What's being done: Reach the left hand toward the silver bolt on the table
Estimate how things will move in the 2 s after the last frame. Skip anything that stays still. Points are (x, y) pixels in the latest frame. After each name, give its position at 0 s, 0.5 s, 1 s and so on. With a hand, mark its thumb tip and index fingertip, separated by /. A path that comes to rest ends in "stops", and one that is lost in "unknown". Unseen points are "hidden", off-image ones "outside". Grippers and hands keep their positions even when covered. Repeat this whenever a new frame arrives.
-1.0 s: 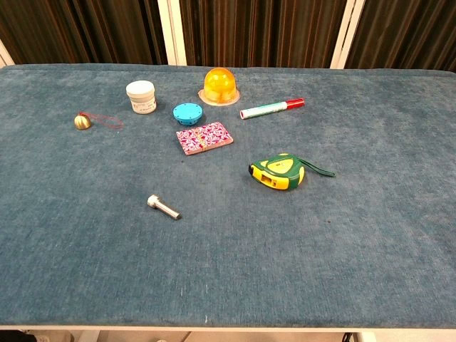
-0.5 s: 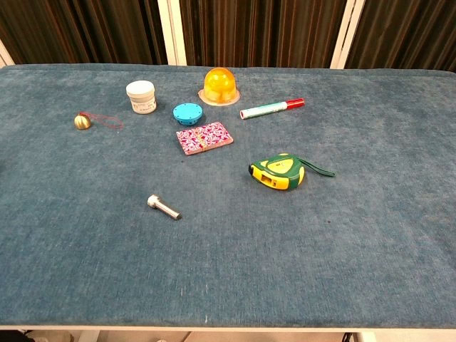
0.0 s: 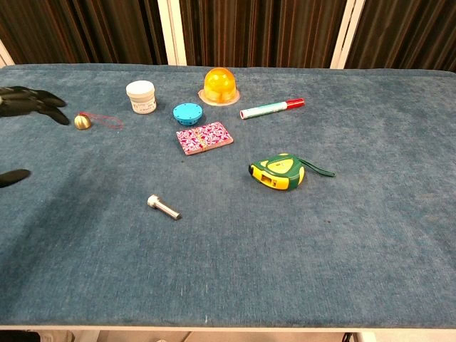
left robot hand: (29, 173)/(68, 123) (99, 200)/(126, 173) (137, 219)/(159, 197) (151, 222)/(167, 206) (154, 218)/(163, 209)

